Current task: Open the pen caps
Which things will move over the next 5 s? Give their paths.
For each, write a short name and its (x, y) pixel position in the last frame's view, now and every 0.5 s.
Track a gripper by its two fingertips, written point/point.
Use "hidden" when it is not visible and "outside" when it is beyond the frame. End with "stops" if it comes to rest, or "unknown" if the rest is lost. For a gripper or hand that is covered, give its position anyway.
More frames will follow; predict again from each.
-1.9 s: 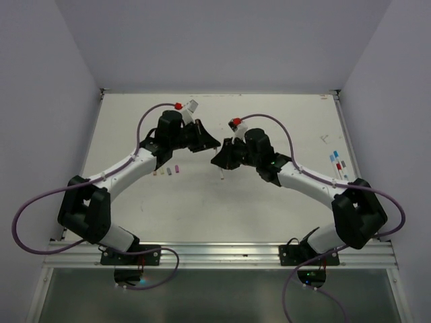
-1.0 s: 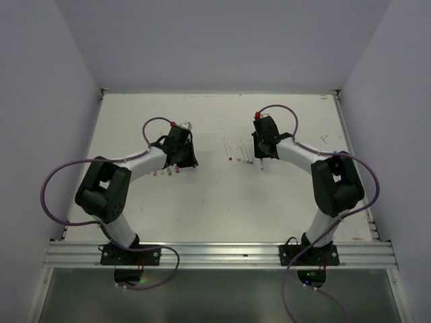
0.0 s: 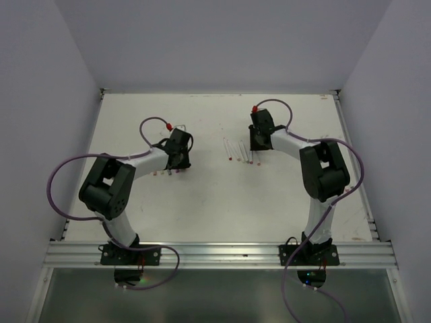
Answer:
white pen with light blue end: hidden hidden hidden hidden (335, 169) (335, 169) (335, 169) (335, 169) (335, 169) (334, 168) (318, 161)
robot's left gripper: (181, 165)/(186, 164) (177, 162)/(187, 161) (206, 159)/(218, 162) (209, 163)/(220, 168) (217, 172)/(227, 178) stops
robot's right gripper: (254, 147)/(258, 147) (259, 137)/(272, 137) (311, 152)/(328, 154) (328, 170)/(342, 171) (329, 168)/(341, 169) (329, 168)/(340, 168) (331, 167)/(342, 167) (331, 170)/(339, 170) (331, 170)/(337, 170) (334, 164)/(336, 164) (316, 158)/(317, 158)

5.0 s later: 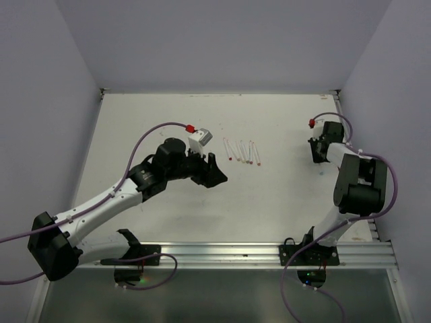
white pen with light blue end: (319, 161) (291, 149) (250, 160) (239, 161) (236, 160) (235, 159) (233, 160) (232, 162) (231, 162) (232, 160) (250, 158)
light blue pen cap: hidden hidden (243, 146) (233, 147) (230, 146) (231, 145) (230, 145) (229, 146) (229, 146) (230, 144) (217, 147)
robot's left gripper: (216, 171)/(227, 178) (214, 164)/(225, 165) (225, 146)/(234, 145) (228, 143)/(236, 141) (232, 140)/(237, 139) (233, 141)/(236, 140) (234, 142)/(235, 141) (233, 143)/(233, 143) (233, 142)/(233, 142) (232, 141)/(232, 141) (216, 142)/(216, 142)
robot's right gripper: (317, 159)/(319, 158) (288, 145)/(290, 145) (247, 156)/(248, 155) (236, 156)/(238, 155) (233, 154)/(234, 153) (233, 152)/(234, 152) (230, 155)/(235, 154) (221, 162)/(233, 155) (224, 162)/(229, 159) (226, 158)/(228, 158) (237, 164)/(239, 163)

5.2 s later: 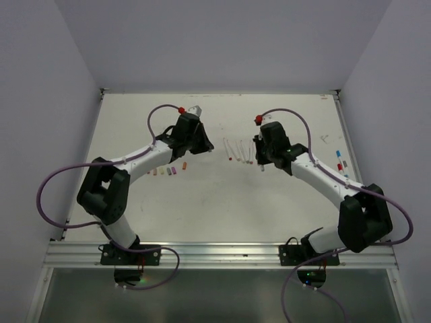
light blue pen cap: (210, 149) (200, 161) (197, 162) (195, 162) (195, 162) hidden hidden hidden hidden hidden hidden
white pen with red end: (343, 178) hidden hidden hidden hidden hidden (343, 178) (343, 178) (343, 178) (333, 174) (303, 161)
robot's left gripper: (211, 147)/(212, 147) (201, 162)/(202, 161) (193, 162)/(196, 162) (189, 162)/(196, 161) (188, 145)/(202, 143) (208, 159)/(223, 160) (212, 167)/(225, 170) (212, 173)/(225, 176) stops
robot's right gripper: (257, 156)/(259, 156) (262, 157)/(264, 156) (261, 155)/(263, 154) (258, 153)/(265, 152) (273, 138)/(294, 139) (309, 153)/(332, 154) (320, 159)/(336, 158) (333, 177)/(347, 176) (335, 178)/(344, 178) (335, 175)/(337, 174) (304, 158)/(305, 158)

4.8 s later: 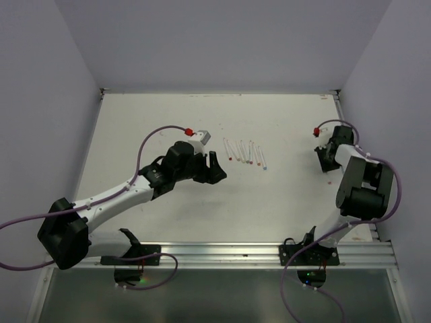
white pen with red end: (326, 170) (275, 150) (250, 158) (233, 164) (228, 167) (225, 167) (223, 168) (228, 172) (255, 164) (270, 160) (270, 159)
red pen cap: hidden hidden hidden (228, 148) (222, 151) (220, 151) (220, 152) (212, 148) (207, 154) (205, 161) (203, 163)
robot's left gripper: (213, 172)/(225, 174) (208, 167)/(220, 168) (210, 154)/(220, 154) (219, 147)/(225, 147) (220, 148)/(226, 148) (226, 147)/(226, 147) (225, 148)/(225, 148) (220, 145)/(220, 145) (210, 149)/(211, 149) (207, 161)/(208, 161) (200, 161)/(203, 161)
robot's right gripper: (324, 170)/(325, 169) (274, 150)/(276, 149) (246, 155)/(248, 154) (230, 165)/(232, 165) (226, 162)/(227, 162) (223, 164)/(224, 163) (218, 162)/(221, 161) (219, 162)/(220, 161) (248, 161)/(249, 161) (272, 153)/(273, 153) (269, 153)/(270, 152)

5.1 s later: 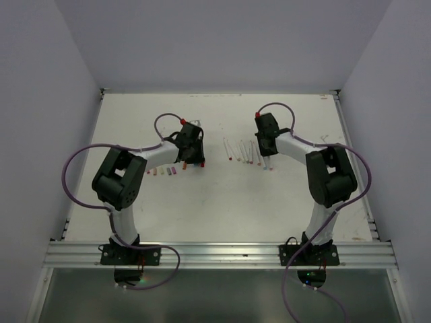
white pen with bright blue cap: hidden hidden hidden hidden (342, 165) (342, 165) (341, 165) (336, 164) (320, 161) (293, 145) (260, 163)
robot's left gripper: (199, 161)/(204, 160) (195, 161)/(203, 160) (210, 146)/(219, 146) (216, 158)/(224, 160) (216, 164)/(224, 167) (217, 168)/(225, 170) (217, 168)/(225, 171) (216, 166)/(225, 169) (216, 169)/(224, 172) (215, 165)/(223, 167) (221, 161)/(228, 161)
robot's right gripper: (268, 153)/(269, 153) (263, 154)/(267, 153) (290, 135)/(311, 136) (326, 157)/(346, 160) (331, 158)/(346, 160) (332, 151)/(345, 152) (332, 152)/(341, 153) (335, 155)/(336, 155) (318, 153)/(319, 153) (290, 134)/(291, 134) (248, 152)/(249, 152)

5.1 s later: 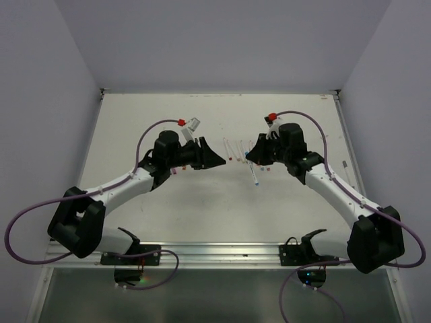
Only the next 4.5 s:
white pen with bright blue cap: (251, 168) (239, 169) (226, 167) (219, 171) (216, 177) (216, 169) (216, 171) (216, 171) (215, 170) (210, 168)
robot's left gripper: (220, 162)/(225, 162) (224, 179)/(229, 180) (231, 176)/(234, 176) (226, 182)/(226, 183) (224, 188)/(224, 188) (224, 180)/(224, 181) (223, 182)/(224, 182) (224, 182)/(224, 182) (222, 182)/(222, 182) (216, 177)/(217, 178)
robot's right gripper: (247, 156)/(248, 156) (236, 156)/(237, 156) (222, 153)/(223, 153) (219, 156)/(220, 156) (217, 151)/(222, 151) (221, 151)/(227, 151) (215, 154)/(219, 154) (211, 154)/(213, 154) (210, 152)/(212, 151) (208, 148)/(209, 148)

